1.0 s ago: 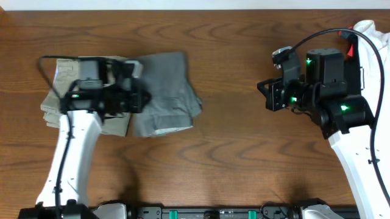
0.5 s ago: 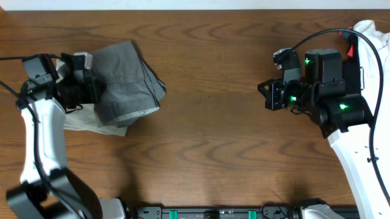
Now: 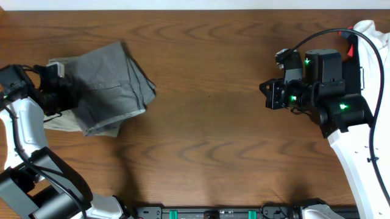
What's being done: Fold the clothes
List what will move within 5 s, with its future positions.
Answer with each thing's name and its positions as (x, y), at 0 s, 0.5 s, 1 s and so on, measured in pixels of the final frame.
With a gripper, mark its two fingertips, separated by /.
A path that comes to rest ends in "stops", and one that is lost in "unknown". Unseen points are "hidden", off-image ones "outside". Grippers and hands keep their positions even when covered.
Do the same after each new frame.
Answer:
folded grey shorts: (108, 90) (97, 94) stops
robot's left gripper: (76, 95)/(77, 95) (51, 111)/(68, 101) (40, 89)/(41, 88) (80, 113)/(83, 110) (91, 87)/(102, 83) (111, 96)/(146, 104) (105, 98)/(142, 105) stops
robot's right gripper: (261, 87)/(261, 87) (262, 88)/(262, 88) (262, 88)/(262, 88) (262, 92)/(263, 91) (285, 90)/(299, 93) (286, 94)/(312, 100) (282, 88)/(309, 92) (300, 99)/(337, 94) (299, 116)/(339, 109) (282, 148)/(317, 141) (268, 150)/(298, 141)

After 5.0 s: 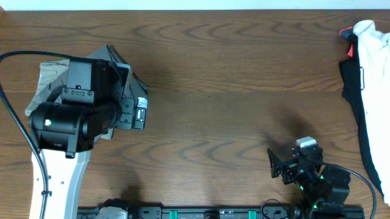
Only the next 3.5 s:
robot's left gripper: (105, 98)/(142, 105) (105, 98)/(142, 105) (105, 98)/(142, 105) (91, 93)/(132, 99) (91, 114)/(129, 116) (98, 115)/(134, 116) (105, 118)/(139, 120) (107, 122)/(141, 123)

